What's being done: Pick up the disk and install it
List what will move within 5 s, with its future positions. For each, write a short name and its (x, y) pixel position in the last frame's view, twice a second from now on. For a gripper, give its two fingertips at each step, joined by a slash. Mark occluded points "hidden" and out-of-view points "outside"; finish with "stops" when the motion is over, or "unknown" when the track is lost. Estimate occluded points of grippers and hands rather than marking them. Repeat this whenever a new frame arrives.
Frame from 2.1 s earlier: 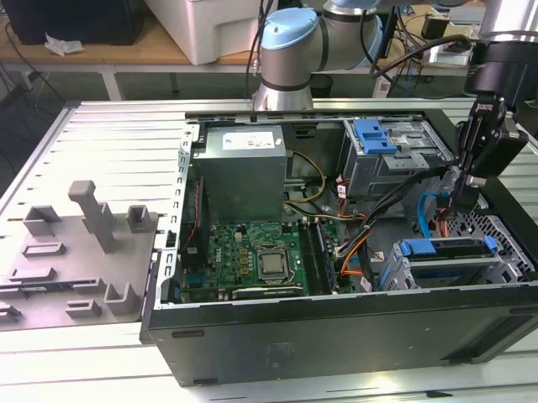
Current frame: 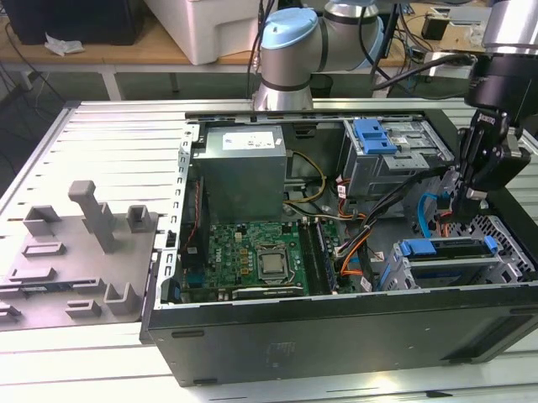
gripper: (464, 210)/(466, 212) (465, 211)/(467, 214) (466, 212)/(468, 214) (467, 211)/(469, 213) (469, 211)/(471, 214) (469, 213)/(471, 215) (467, 215)/(469, 217) (467, 217)/(470, 219) (469, 219)/(472, 221) (471, 221)/(474, 224) (471, 222)/(474, 225)

